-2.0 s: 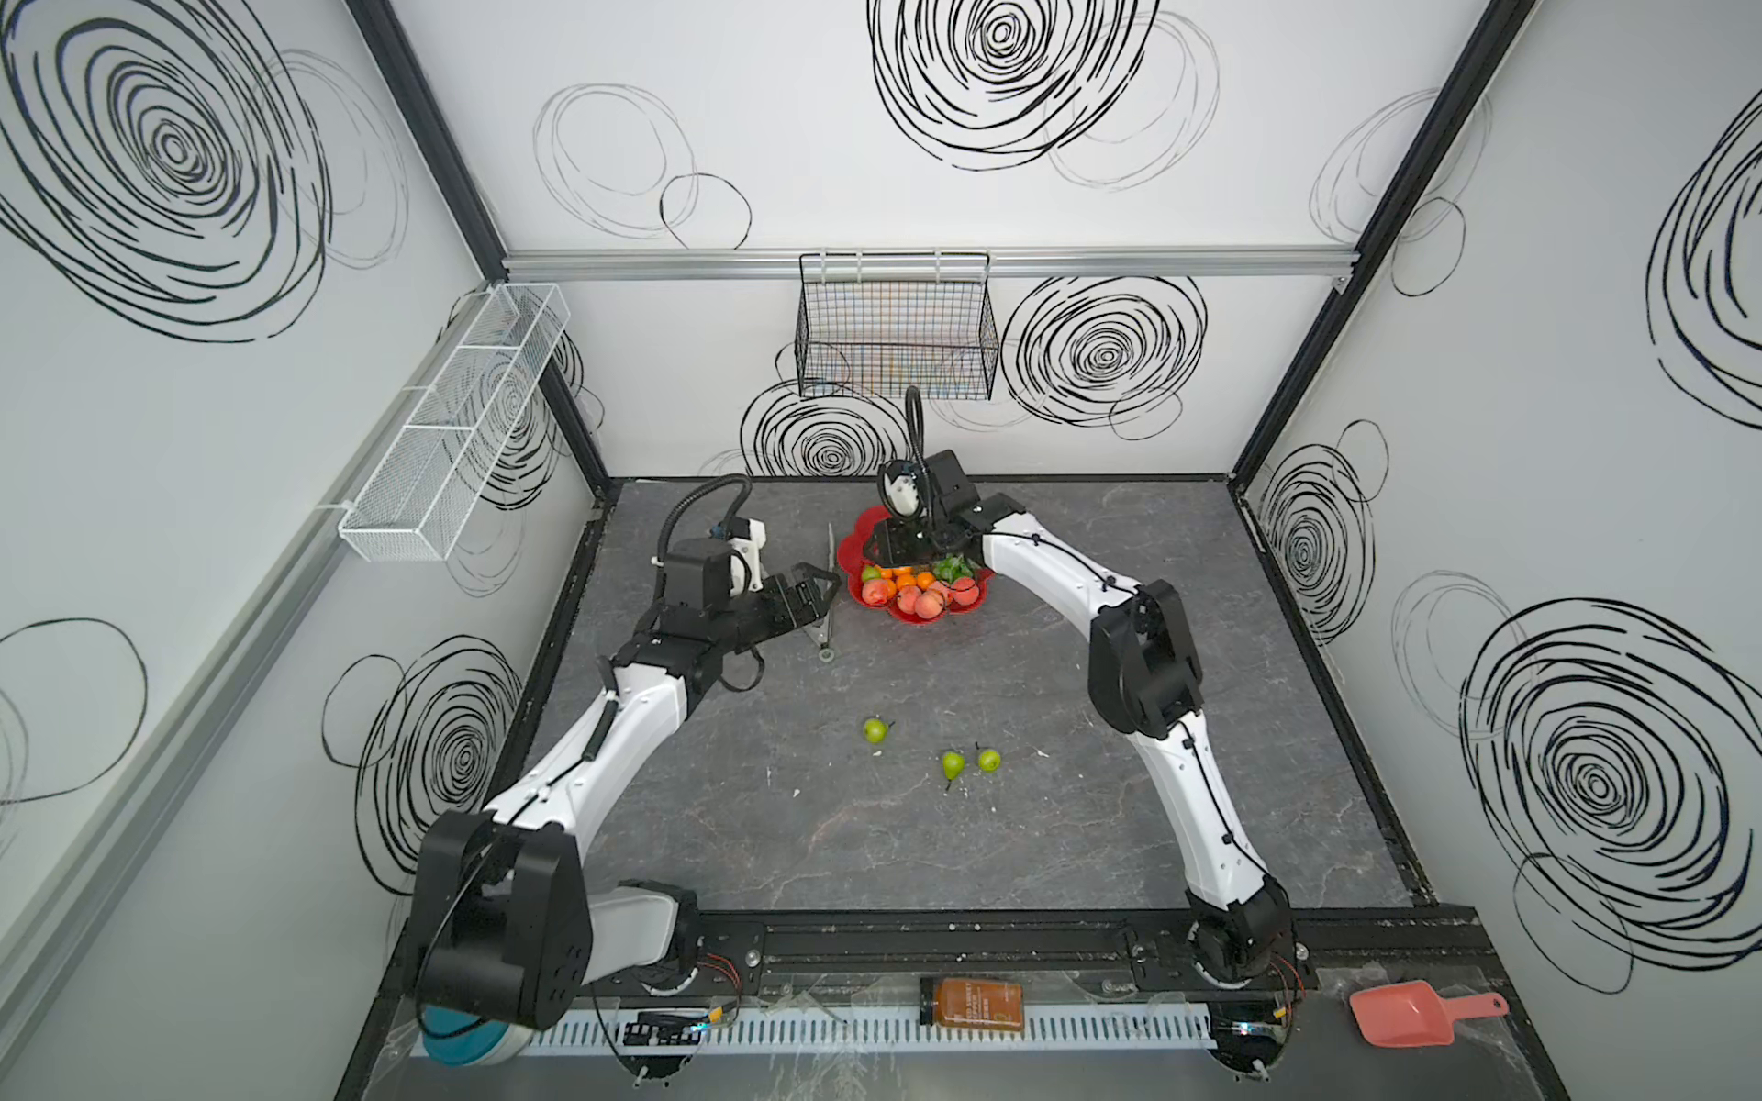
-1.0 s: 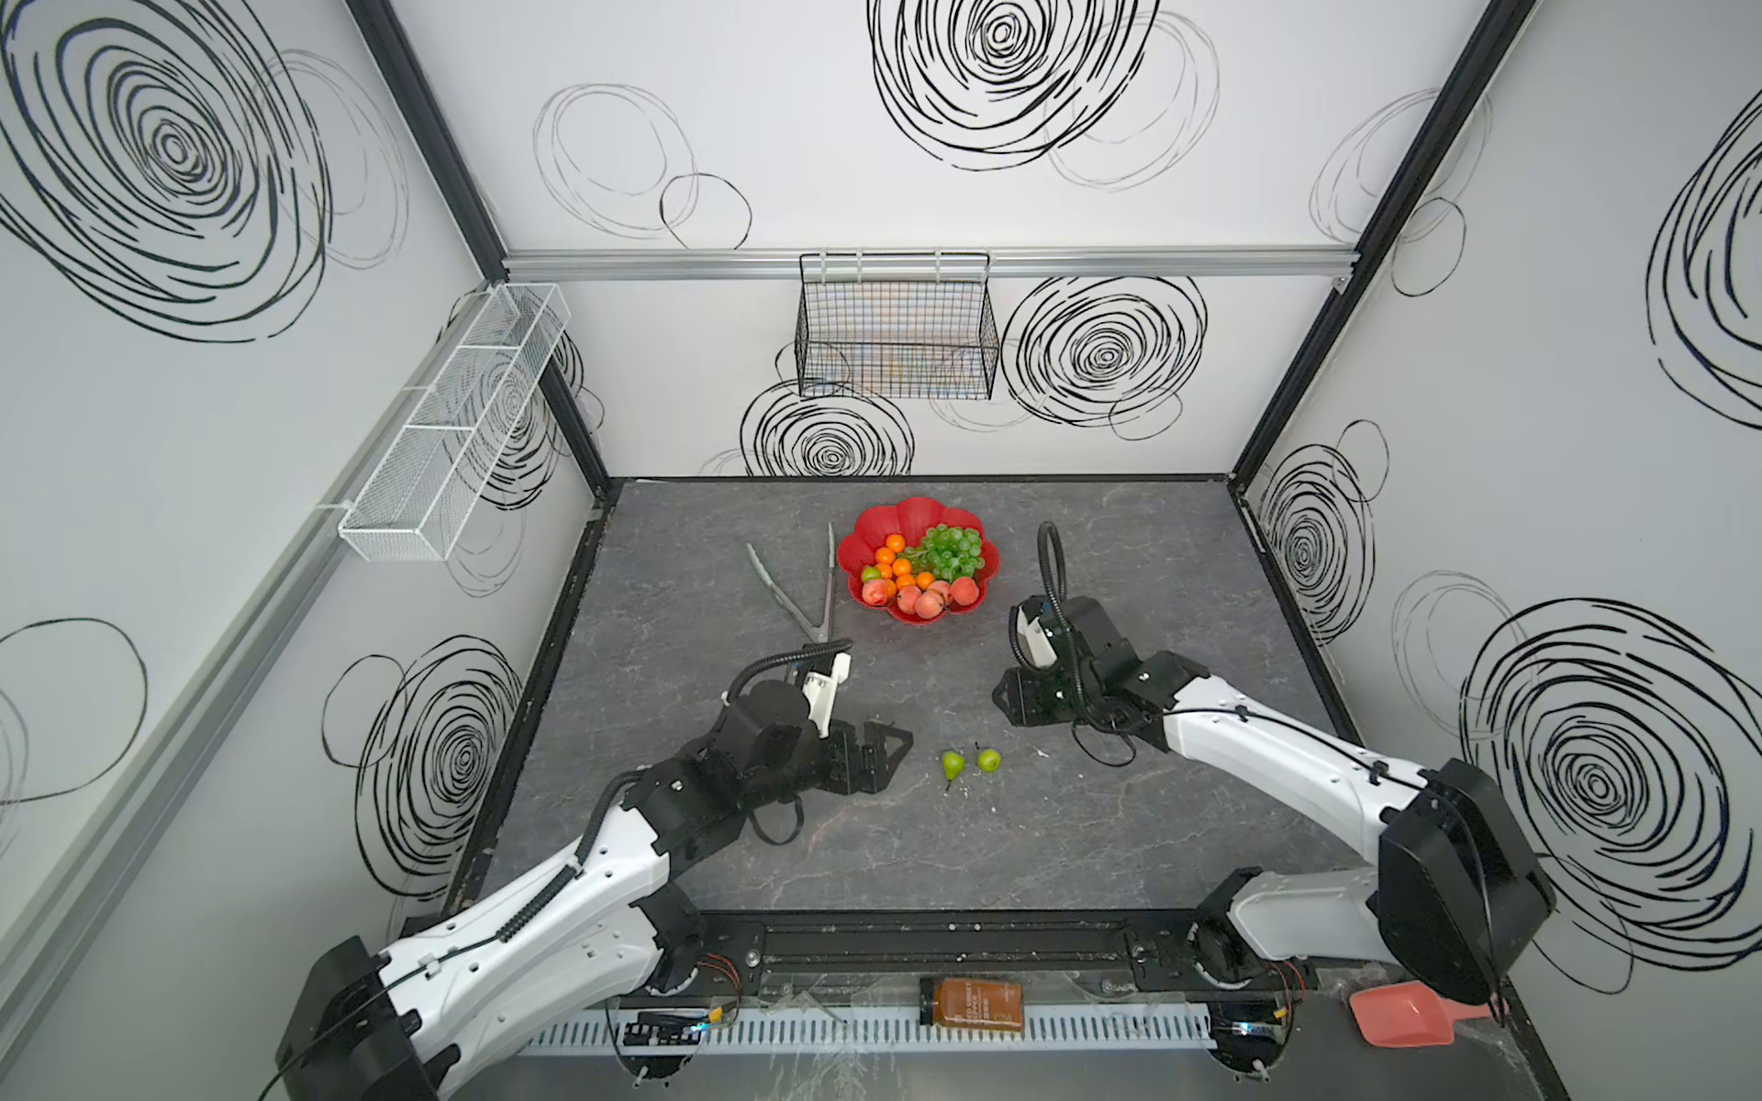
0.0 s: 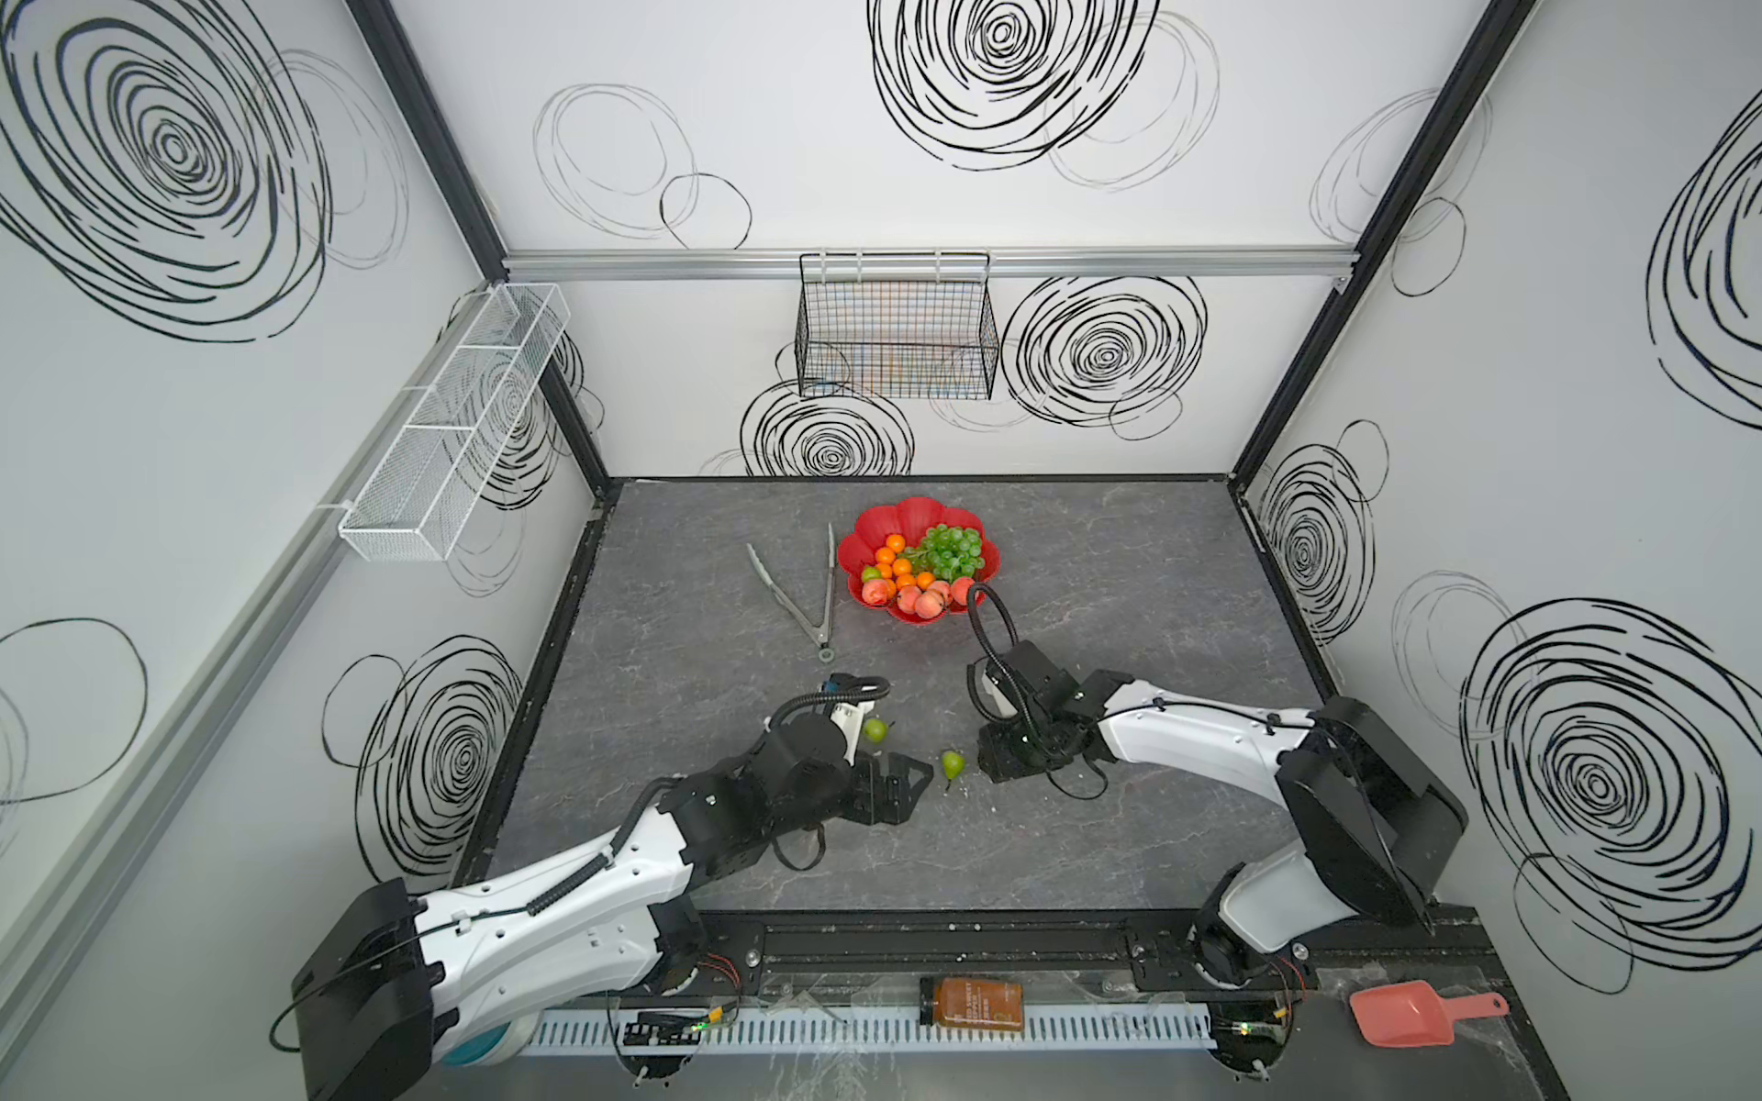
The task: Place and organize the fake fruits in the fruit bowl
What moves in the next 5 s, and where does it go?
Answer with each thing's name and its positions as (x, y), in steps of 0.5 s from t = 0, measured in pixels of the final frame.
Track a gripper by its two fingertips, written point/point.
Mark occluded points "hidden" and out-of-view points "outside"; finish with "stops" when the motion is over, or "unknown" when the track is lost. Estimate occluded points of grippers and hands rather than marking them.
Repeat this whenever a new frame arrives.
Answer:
robot's left gripper: (877, 761)/(932, 771) (878, 759)/(933, 768) (866, 742)/(920, 746) (837, 707)/(888, 703) (805, 688)/(853, 674) (792, 658)/(836, 637) (794, 607)/(837, 585) (799, 592)/(843, 571) stops
robot's right gripper: (978, 768)/(1007, 763) (976, 767)/(999, 762) (978, 759)/(997, 756) (976, 724)/(994, 721) (954, 681)/(972, 679) (915, 643)/(932, 640) (874, 577)/(891, 575) (868, 556)/(883, 554) (857, 543)/(873, 542) stops

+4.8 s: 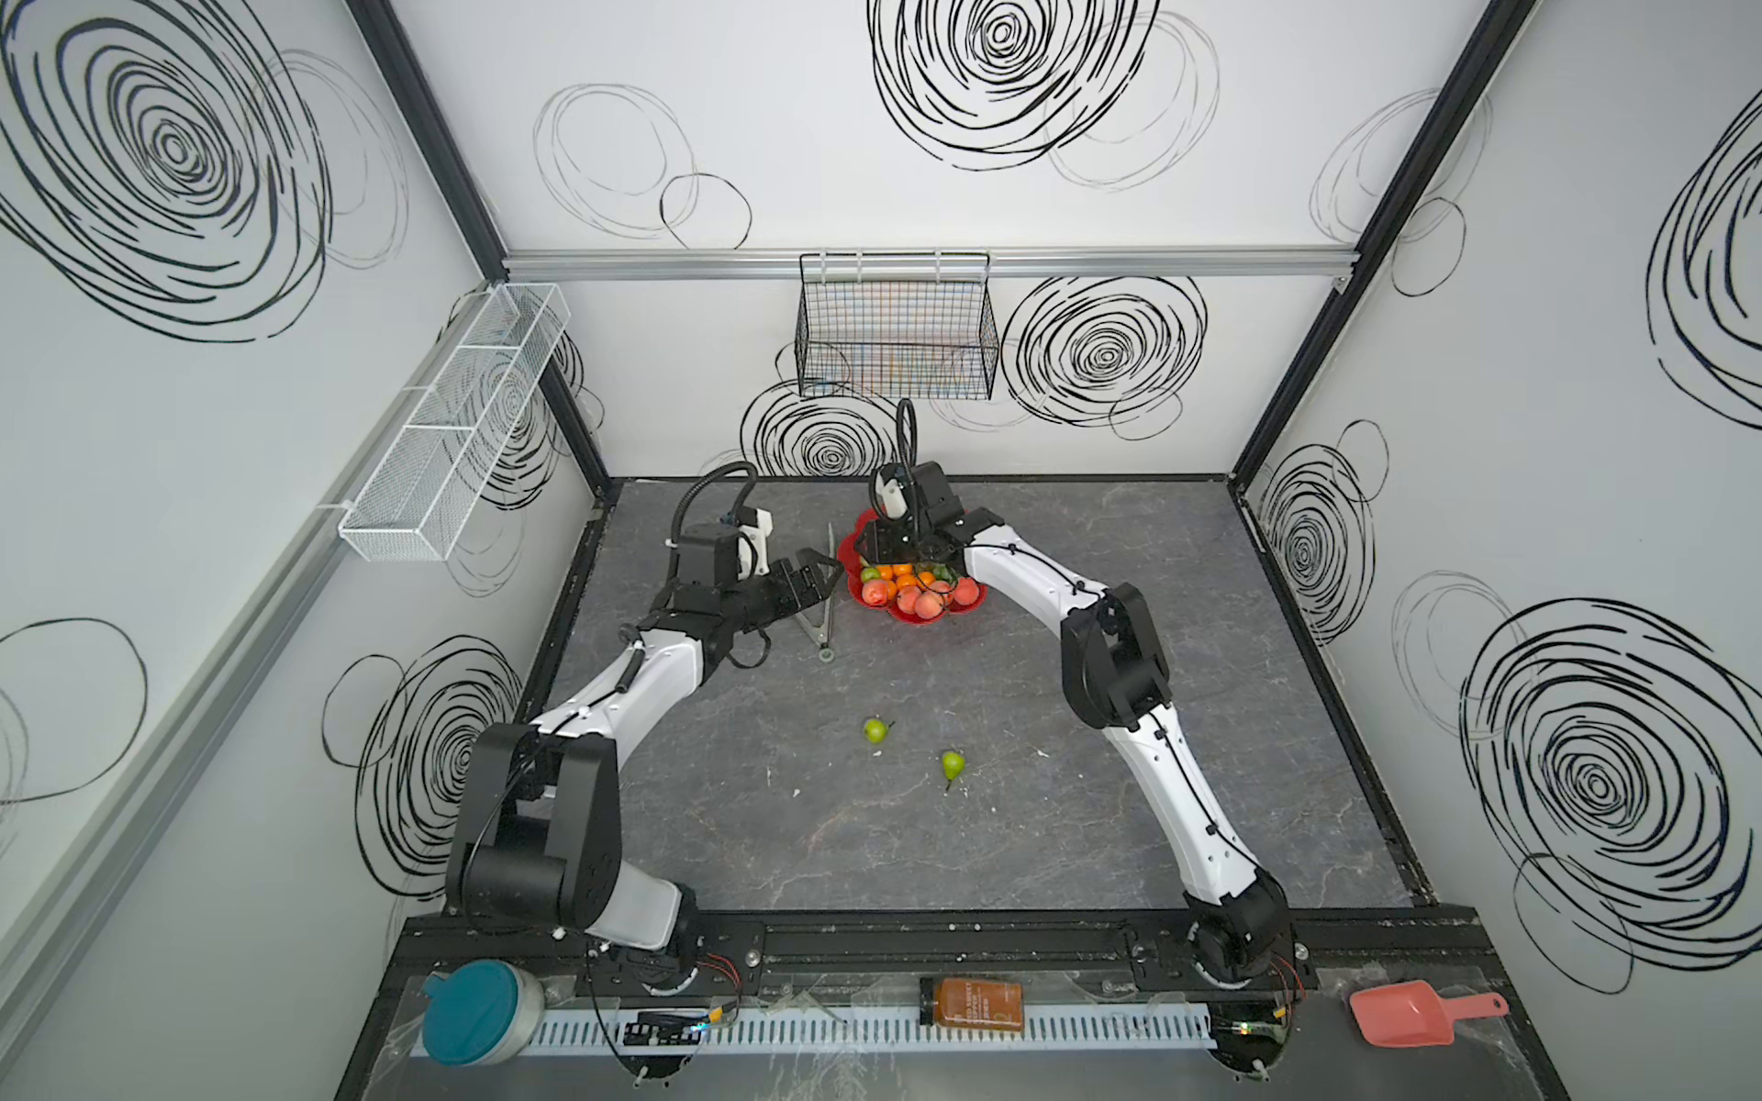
robot's left gripper: (799, 588)/(841, 568) (802, 593)/(846, 575) (808, 630)/(859, 619) (820, 699)/(873, 695) (838, 758)/(892, 759) (832, 766)/(886, 763) (830, 768)/(884, 765) (830, 768)/(884, 765) (832, 767)/(886, 764) (824, 741)/(876, 735) (798, 706)/(850, 694)
robot's right gripper: (856, 545)/(875, 544) (865, 544)/(884, 543) (912, 548)/(934, 544) (938, 647)/(966, 640) (969, 710)/(995, 708) (947, 746)/(974, 746) (934, 766)/(963, 765) (934, 768)/(959, 767) (936, 767)/(956, 766) (941, 725)/(959, 726) (948, 684)/(965, 686)

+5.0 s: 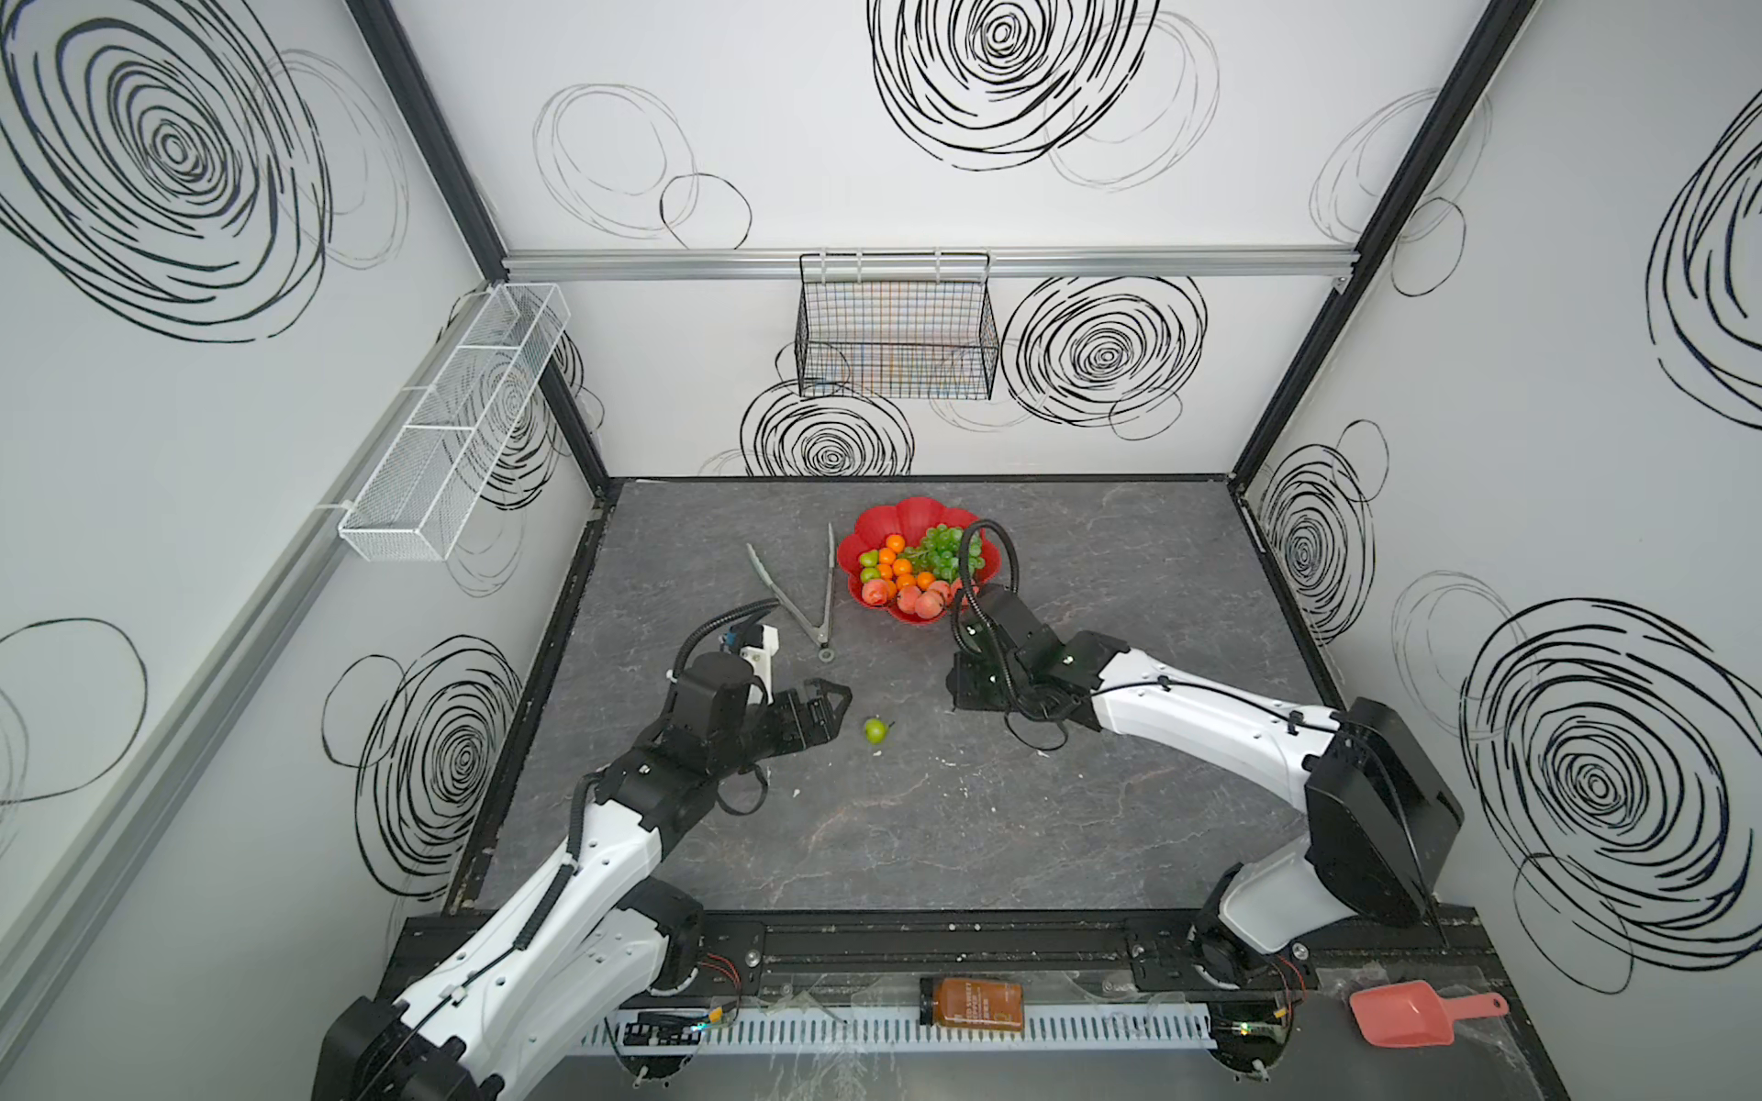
robot's left gripper: (798, 706)/(850, 694) (783, 671)/(834, 655) (774, 629)/(824, 611) (783, 588)/(831, 567) (794, 560)/(840, 536) (800, 559)/(845, 536) (793, 558)/(838, 534) (787, 556)/(831, 532) (774, 574)/(824, 555) (770, 668)/(824, 655) (783, 725)/(835, 711)
robot's right gripper: (948, 685)/(965, 686) (926, 636)/(943, 637) (899, 589)/(915, 591) (880, 550)/(896, 552) (875, 526)/(890, 529) (868, 515)/(884, 519) (869, 517)/(887, 521) (872, 519)/(891, 523) (898, 513)/(917, 514) (913, 598)/(935, 596) (908, 675)/(934, 669)

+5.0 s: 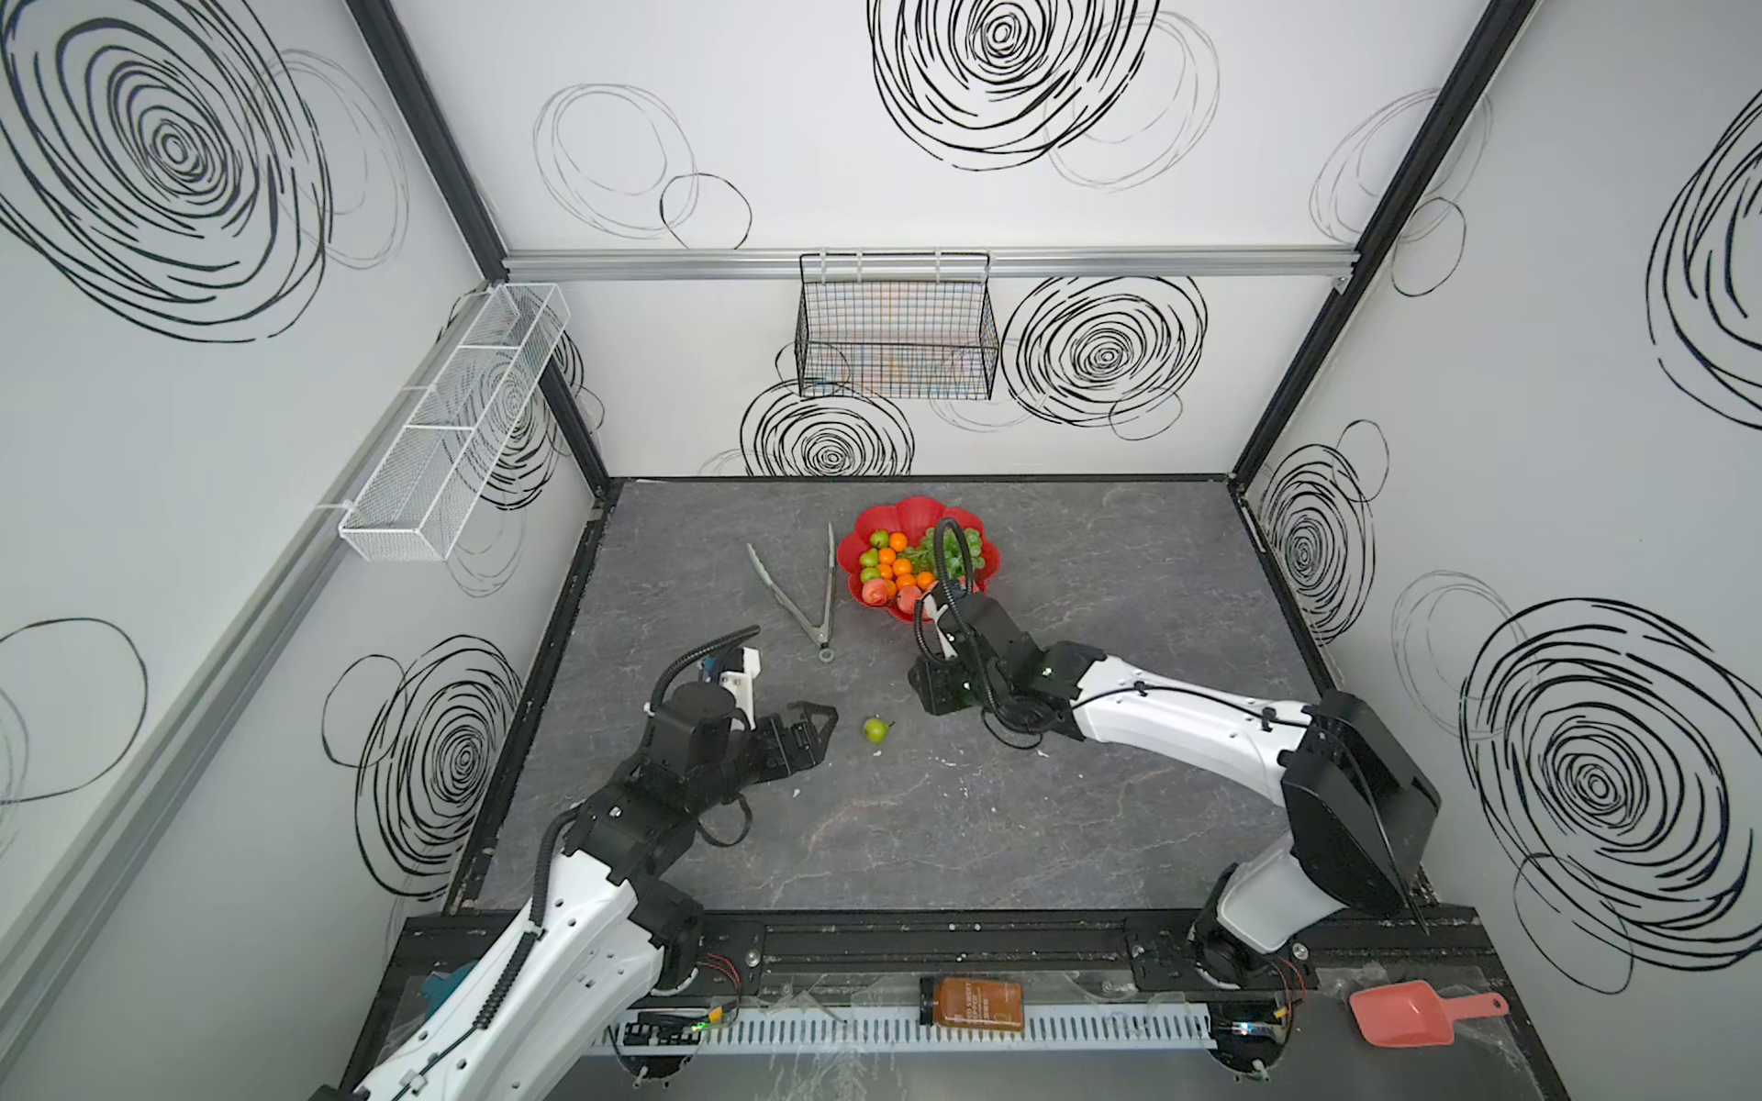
robot's left gripper: (783, 727)/(835, 712) (774, 738)/(824, 717) (763, 741)/(811, 715) (764, 742)/(812, 715) (766, 742)/(813, 716) (767, 744)/(814, 717) (768, 745)/(815, 718) (769, 745)/(815, 718) (769, 745)/(816, 718) (778, 740)/(825, 715) (791, 697)/(840, 673)
robot's right gripper: (907, 681)/(933, 675) (876, 724)/(909, 715) (855, 728)/(888, 718) (848, 733)/(878, 721) (848, 737)/(877, 724) (850, 740)/(878, 727) (856, 746)/(882, 733) (860, 752)/(885, 739) (863, 750)/(885, 739) (887, 745)/(907, 738) (909, 693)/(928, 689)

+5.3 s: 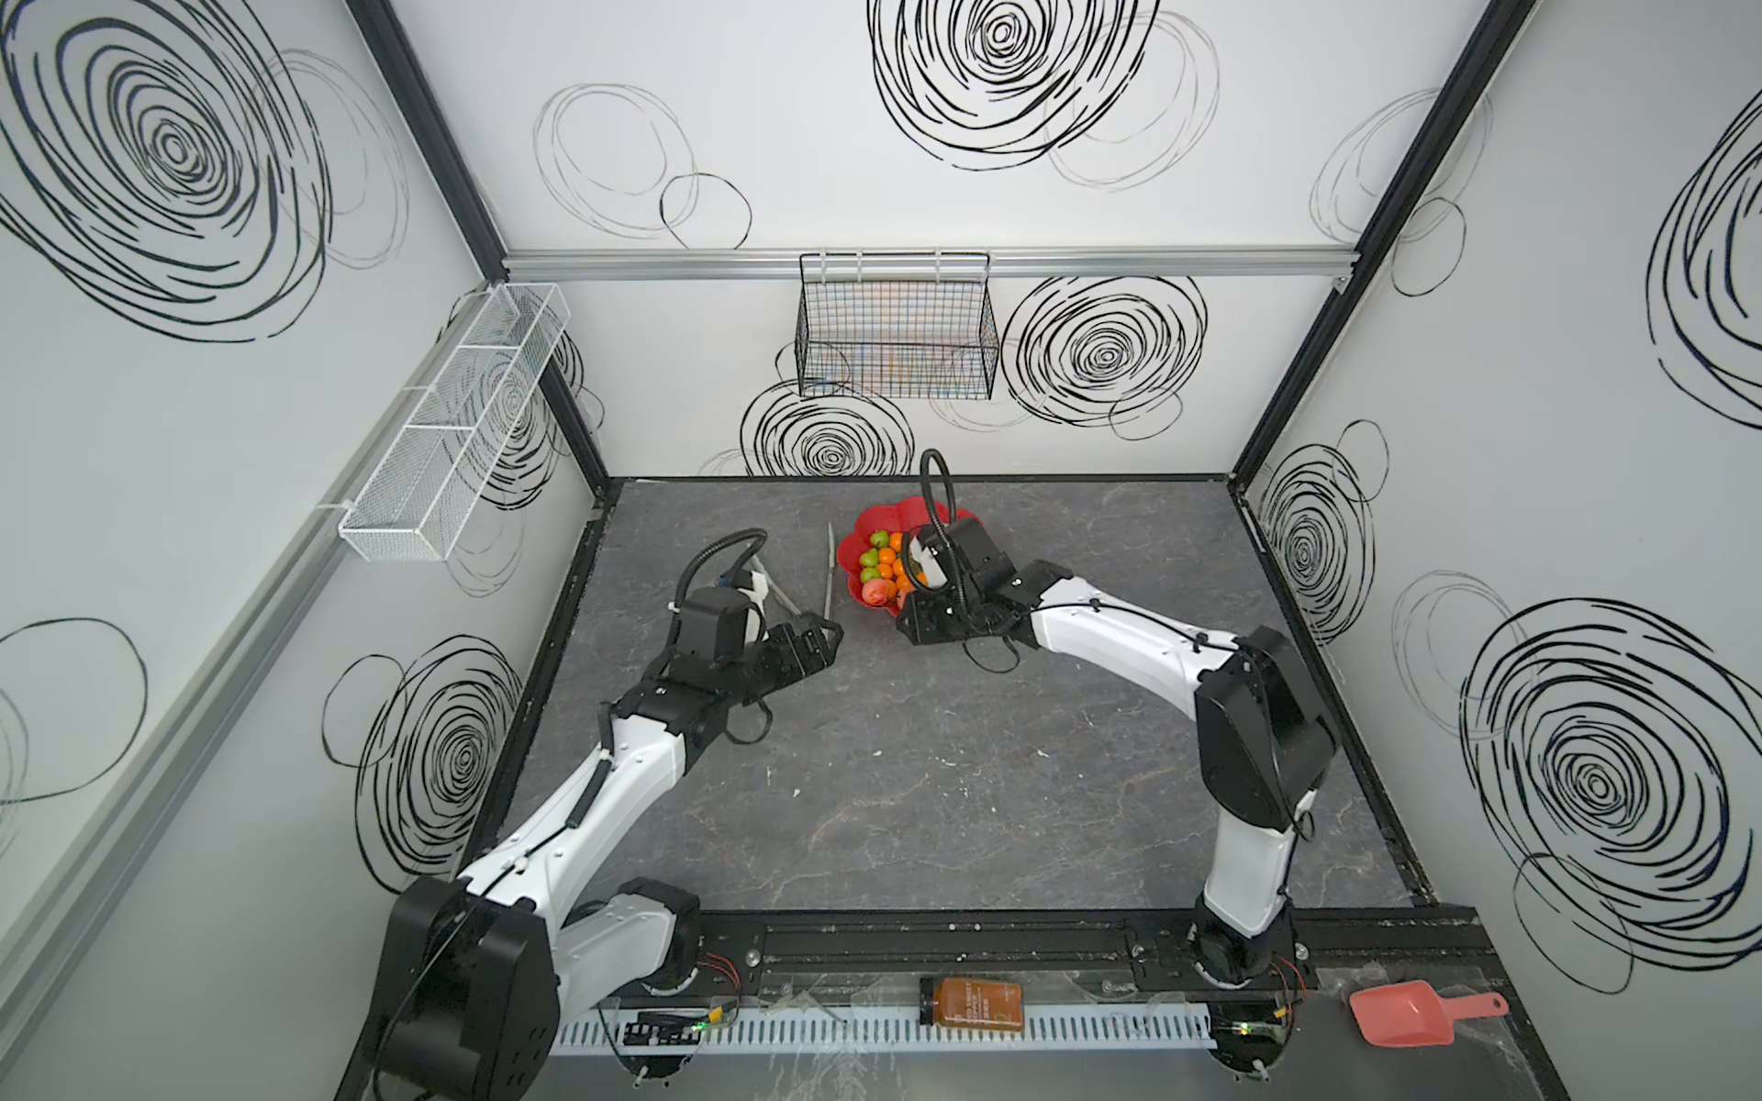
robot's left gripper: (792, 655)/(840, 631) (781, 614)/(827, 588) (781, 609)/(824, 584) (786, 610)/(829, 585) (792, 613)/(836, 590) (810, 604)/(862, 591) (824, 639)/(883, 642) (754, 642)/(817, 636) (689, 631)/(756, 625) stops
robot's right gripper: (897, 627)/(916, 625) (869, 567)/(886, 565) (848, 558)/(865, 556) (849, 560)/(868, 559) (853, 558)/(874, 557) (888, 532)/(912, 528) (980, 611)/(1014, 607) (1095, 612)/(1159, 623) (1153, 626)/(1222, 644) (1158, 630)/(1225, 648) (1172, 618)/(1238, 633)

